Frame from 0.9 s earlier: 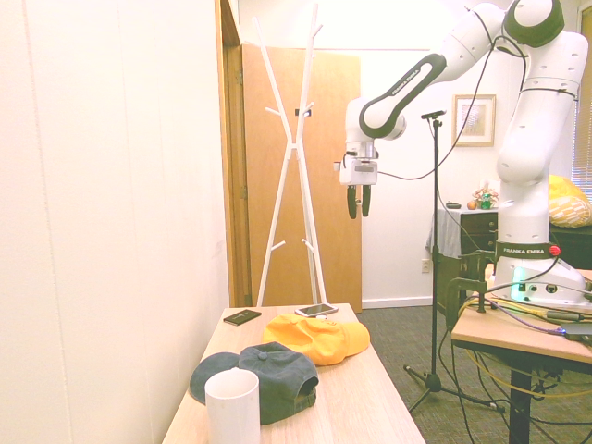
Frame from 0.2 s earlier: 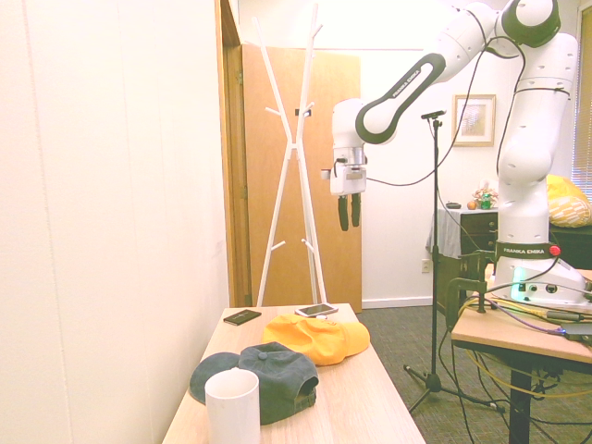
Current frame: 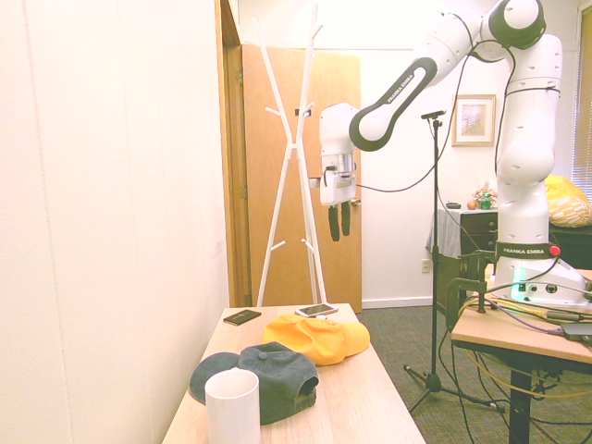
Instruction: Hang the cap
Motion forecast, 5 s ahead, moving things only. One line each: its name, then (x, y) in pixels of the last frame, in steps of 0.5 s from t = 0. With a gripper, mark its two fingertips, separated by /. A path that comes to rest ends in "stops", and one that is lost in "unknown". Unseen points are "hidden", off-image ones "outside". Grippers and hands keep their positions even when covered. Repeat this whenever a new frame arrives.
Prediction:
dark blue cap: (259, 382) (259, 382) (259, 382) (259, 382) (259, 382) (259, 382) (258, 382) (258, 381) (253, 367) (252, 314) (272, 252)
robot gripper: (336, 241)/(346, 235) (312, 269)/(320, 260) (285, 302)/(293, 289) (271, 327)/(280, 311) (268, 354)/(277, 334) (262, 367)/(271, 347) (258, 368)/(265, 355) (257, 363)/(263, 356) (252, 341)/(257, 336) (247, 286)/(251, 283) (265, 229)/(269, 227)

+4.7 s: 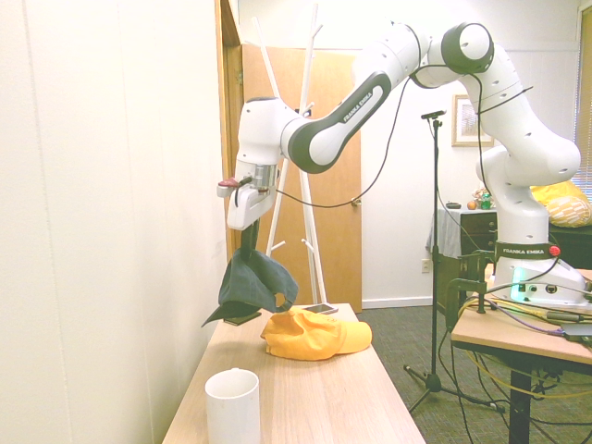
dark blue cap: (253, 286) (285, 229) (316, 172) (311, 139) (296, 112) (290, 98) (292, 102) (297, 113) (302, 120) (306, 123) (308, 127)
robot gripper: (245, 259)/(250, 256) (278, 210)/(281, 208) (311, 161)/(313, 160) (314, 130)/(316, 129) (301, 104)/(302, 104) (296, 90)/(297, 90) (297, 94)/(299, 94) (301, 106)/(302, 106) (304, 113)/(305, 113) (305, 115)/(307, 115) (306, 116)/(309, 116)

